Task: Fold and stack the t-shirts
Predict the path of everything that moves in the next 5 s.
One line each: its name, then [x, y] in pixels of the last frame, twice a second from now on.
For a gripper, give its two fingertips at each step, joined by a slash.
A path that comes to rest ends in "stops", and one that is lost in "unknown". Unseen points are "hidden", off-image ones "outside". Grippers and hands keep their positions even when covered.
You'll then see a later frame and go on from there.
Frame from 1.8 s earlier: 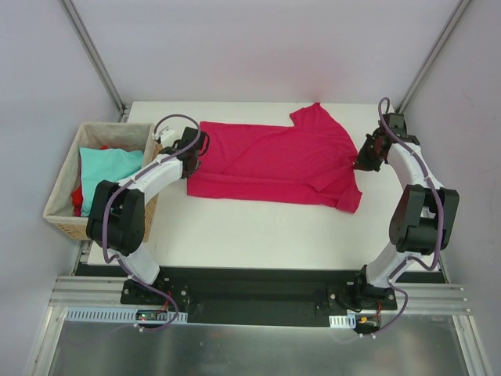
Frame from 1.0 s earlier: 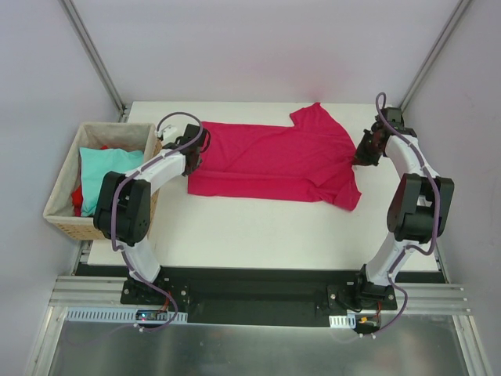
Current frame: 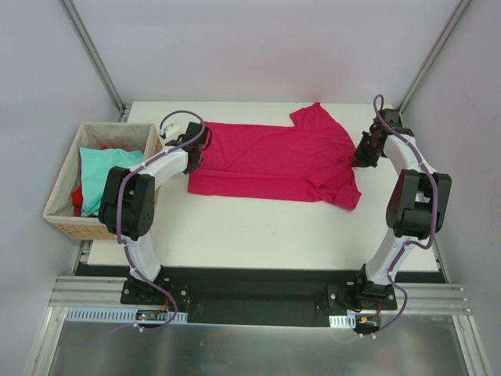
robot's left gripper: [187, 166]/[187, 166] [187, 168]/[188, 168] [178, 171]/[199, 158] [179, 183]/[202, 169] [176, 194]/[199, 179] [183, 193]/[206, 179] [186, 194]/[207, 180] [182, 194]/[202, 179] [186, 192]/[203, 181] [187, 191]/[196, 184] [190, 190]/[191, 189]
robot's right gripper: [352, 165]/[352, 165] [352, 165]/[352, 165] [337, 155]/[359, 166] [269, 193]/[292, 198] [249, 187]/[273, 193] [309, 190]/[334, 199] [336, 210]/[355, 217] [346, 212]/[354, 214] [351, 208]/[353, 208] [347, 209]/[355, 210] [354, 207]/[354, 207]

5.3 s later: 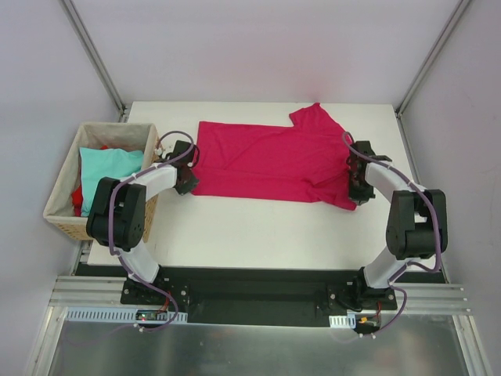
robot's left gripper: [189, 189]/[189, 189] [185, 191]/[185, 191] [181, 191]/[181, 191] [180, 191]/[180, 191] [178, 190]/[178, 190] [177, 190]/[177, 190] [177, 190]/[177, 190] [176, 190]/[176, 190] [176, 189]/[176, 189] [176, 190]/[176, 190] [170, 194]/[187, 186]
robot's right gripper: [360, 203]/[360, 203] [348, 206]/[356, 207] [330, 216]/[340, 215] [334, 209]/[347, 208] [340, 208]/[347, 207] [353, 204]/[353, 204] [353, 199]/[355, 198] [332, 175]/[357, 181] [324, 188]/[344, 203] [334, 191]/[355, 205] [338, 166]/[361, 178]

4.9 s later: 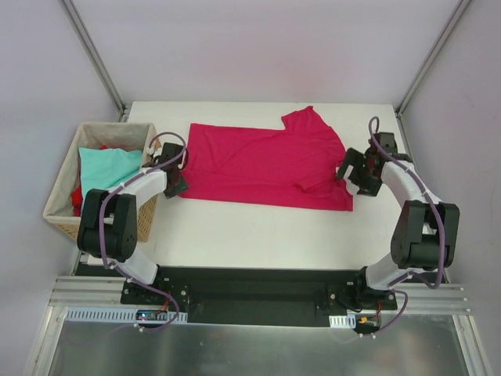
robot's left gripper: [174, 193]/[180, 190] [175, 174]/[197, 164] [185, 179]/[206, 170] [184, 179]/[206, 170] [184, 180]/[205, 171] [184, 181]/[205, 172] [184, 184]/[205, 174] stops
robot's right gripper: [335, 180]/[358, 192] [312, 167]/[333, 181] [308, 172]/[326, 184] [311, 176]/[324, 184] [313, 178]/[320, 183] [314, 170]/[314, 170] [305, 156]/[321, 164] [311, 173]/[329, 182] [318, 176]/[324, 178] [320, 175]/[320, 175] [316, 157]/[317, 157]

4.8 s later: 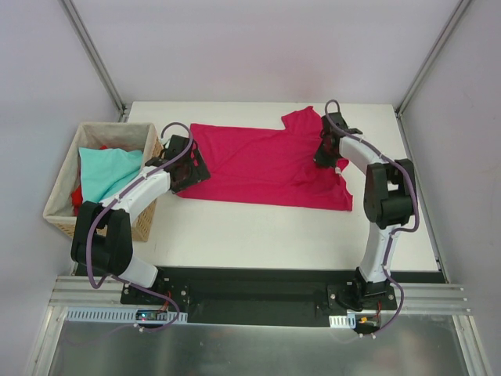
magenta t-shirt: [270, 163] [270, 163] [270, 163] [271, 163] [273, 171] [277, 183] [282, 193] [285, 202] [288, 210] [286, 215] [282, 217]
robot's left gripper: [186, 186]/[206, 177] [185, 186]/[206, 177] [193, 169]/[214, 161] [193, 183]/[212, 173] [192, 193]/[209, 181] [196, 216]/[214, 203] [197, 226]/[214, 212] [200, 236]/[216, 221] [201, 249]/[217, 233] [198, 257]/[214, 240] [191, 256]/[210, 240]
robot's right gripper: [319, 166]/[319, 166] [300, 150]/[321, 160] [309, 167]/[331, 180] [310, 183]/[332, 194] [314, 186]/[337, 197] [325, 209]/[349, 221] [330, 217]/[353, 229] [336, 225]/[360, 239] [339, 232]/[363, 245] [341, 234]/[366, 248] [342, 232]/[367, 247]

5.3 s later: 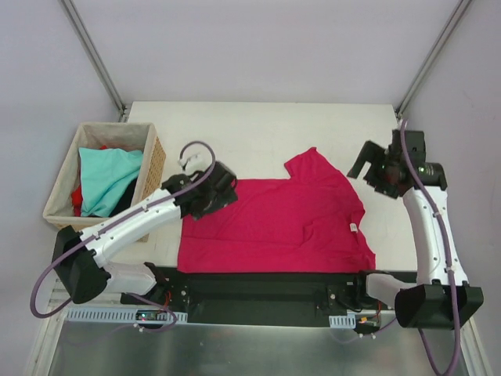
magenta t-shirt: [279, 219] [279, 219] [279, 219] [279, 219] [279, 219] [279, 219] [279, 219] [279, 219] [279, 215] [281, 207] [282, 204]
robot's left gripper: [204, 209]/[228, 198] [187, 176]/[209, 166] [181, 181]/[200, 173] [182, 180]/[198, 173] [181, 181]/[197, 173] [180, 182]/[196, 175] [179, 182]/[192, 176] [183, 183]/[189, 180] [189, 171]/[189, 171] [195, 159]/[195, 159] [194, 163]/[195, 162]
robot's right gripper: [349, 176]/[376, 190] [325, 142]/[346, 151] [306, 143]/[327, 149] [306, 151]/[321, 154] [310, 148]/[317, 150] [313, 148]/[313, 148] [313, 148]/[313, 148] [313, 148]/[313, 148] [315, 142]/[315, 142] [327, 133]/[327, 133] [334, 124]/[334, 124]

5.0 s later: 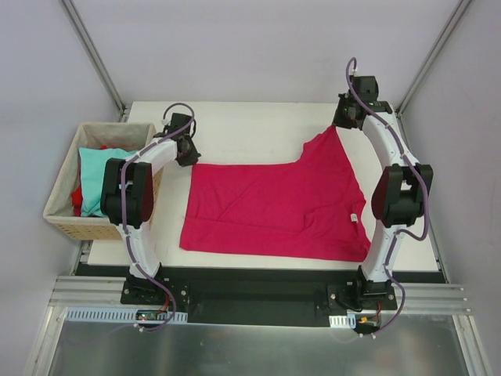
magenta t-shirt: [282, 204] [282, 207] [281, 209] [280, 210] [279, 213] [279, 217] [279, 220] [278, 222] stops
robot's left gripper: [194, 162]/[194, 162] [192, 161]/[193, 161] [191, 165]/[191, 165] [190, 164]/[190, 164] [187, 168]/[187, 168] [186, 172]/[186, 172] [185, 182]/[185, 181] [185, 183]/[185, 183] stops
robot's right gripper: [335, 124]/[335, 124] [339, 137]/[339, 137] [344, 145]/[344, 145] [352, 150]/[352, 150] [357, 159]/[357, 159] [360, 173]/[360, 173] [357, 187]/[357, 187] [354, 202]/[354, 202] [359, 215]/[359, 215] [352, 231]/[352, 231] [352, 239]/[352, 239]

